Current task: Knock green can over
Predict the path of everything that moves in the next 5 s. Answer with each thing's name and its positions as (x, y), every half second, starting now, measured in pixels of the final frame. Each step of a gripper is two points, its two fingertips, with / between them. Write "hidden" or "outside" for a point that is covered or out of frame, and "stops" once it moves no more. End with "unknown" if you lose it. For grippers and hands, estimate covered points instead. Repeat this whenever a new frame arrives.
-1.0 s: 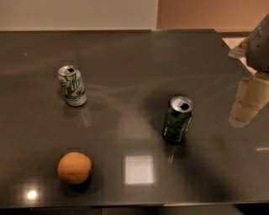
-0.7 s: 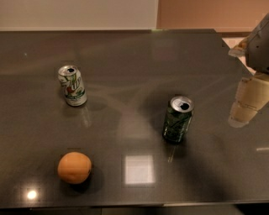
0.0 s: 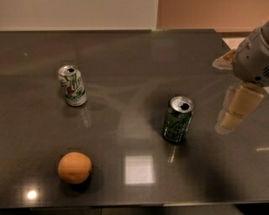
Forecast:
dark green can: (178, 119) (178, 119) (178, 119) (178, 119) (178, 119) (177, 118) (178, 110) (179, 100) (182, 93) (183, 95) (183, 97)
robot gripper: (214, 65)/(221, 131) (201, 75)/(207, 140) (187, 83)/(191, 146) (177, 87)/(179, 146) (171, 93)/(171, 142) (169, 98)/(168, 129) (168, 93)/(168, 117) (169, 83)/(169, 106) (171, 78)/(173, 100) (173, 80)/(176, 102) (173, 83)/(175, 106)

